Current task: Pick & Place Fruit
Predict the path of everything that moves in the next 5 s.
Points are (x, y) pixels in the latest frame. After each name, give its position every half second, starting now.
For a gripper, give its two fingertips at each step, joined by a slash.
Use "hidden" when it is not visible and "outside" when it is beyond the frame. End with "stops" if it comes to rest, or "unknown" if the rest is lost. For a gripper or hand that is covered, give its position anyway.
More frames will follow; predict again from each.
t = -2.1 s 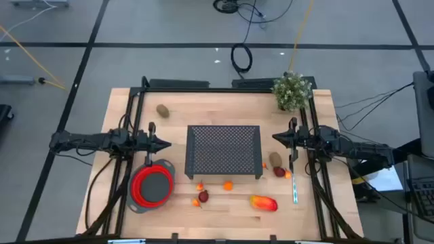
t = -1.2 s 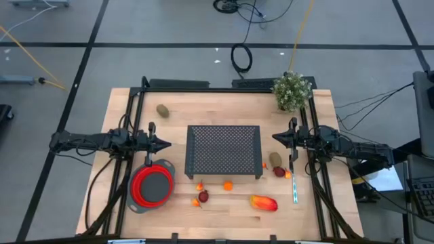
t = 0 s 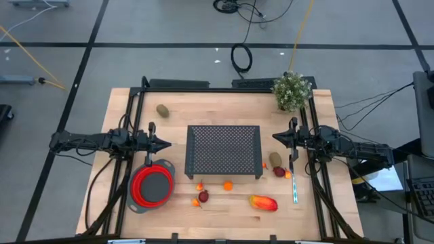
robot's left gripper: (171, 145)/(171, 145) (171, 144)/(171, 144) (165, 134)/(165, 135) (166, 130)/(166, 130) (177, 121)/(177, 121) (177, 105)/(177, 106) (165, 125)/(166, 125) (151, 147)/(151, 147) (150, 152)/(150, 152) (148, 154)/(150, 158) (144, 153)/(146, 162)

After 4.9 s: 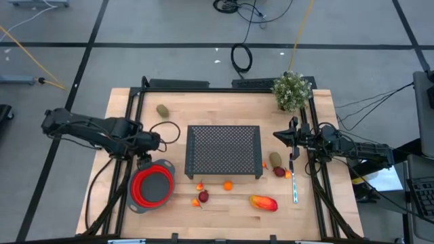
red and gray colander: (151, 186) (151, 186) (151, 186) (151, 186) (151, 186) (151, 185) (150, 186) (154, 181) (162, 176) (183, 166) (202, 157)
robot's left gripper: (145, 152)/(147, 161) (146, 155)/(149, 164) (148, 156)/(152, 164) (152, 158)/(154, 167) (152, 159)/(153, 168) (152, 163)/(153, 164) (147, 164)/(147, 164) (144, 158)/(144, 159) (147, 156)/(147, 156) (169, 150)/(169, 150) (189, 150)/(190, 150)

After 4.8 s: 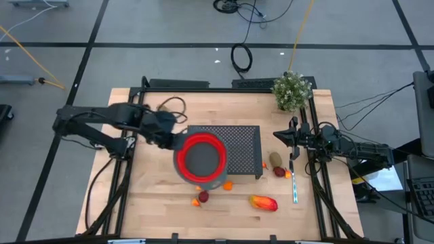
red and gray colander: (201, 159) (205, 153) (205, 148) stops
robot's left gripper: (182, 148)/(182, 148) (191, 144)/(192, 144) (186, 135)/(186, 135) (186, 134)/(186, 134) (189, 134)/(189, 134) (189, 135)/(189, 135) (188, 136)/(189, 136) (188, 135)/(189, 136) (187, 136)/(190, 138) (185, 138)/(191, 140) (179, 132)/(183, 133)

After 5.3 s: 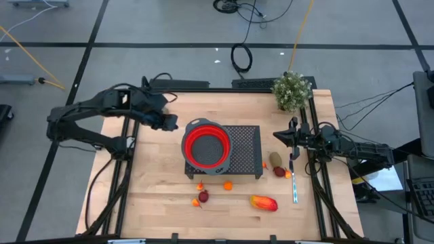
robot's left gripper: (174, 126)/(177, 127) (168, 118)/(168, 118) (168, 113)/(168, 113) (171, 126)/(171, 126) (166, 130)/(166, 130) (164, 135)/(164, 135) (161, 133)/(161, 133) stops
robot's right gripper: (272, 135)/(272, 135) (273, 133)/(273, 133) (273, 133)/(273, 133) (274, 132)/(274, 132) (277, 129)/(277, 129) (275, 138)/(275, 138) (275, 160)/(275, 160) (275, 185)/(275, 185) (275, 200)/(275, 200) (274, 203)/(274, 203) (281, 205)/(281, 205)

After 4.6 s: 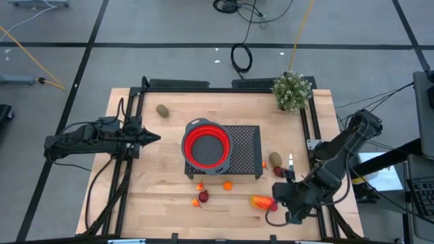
robot's right gripper: (278, 202)/(278, 202) (281, 205)/(281, 205) (282, 205)/(283, 201) (283, 206)/(285, 194) (282, 208)/(284, 195) (278, 213)/(280, 200) (273, 215)/(275, 203) (270, 217)/(272, 205) (262, 225)/(265, 214) (266, 228)/(270, 216) (268, 212)/(272, 200)

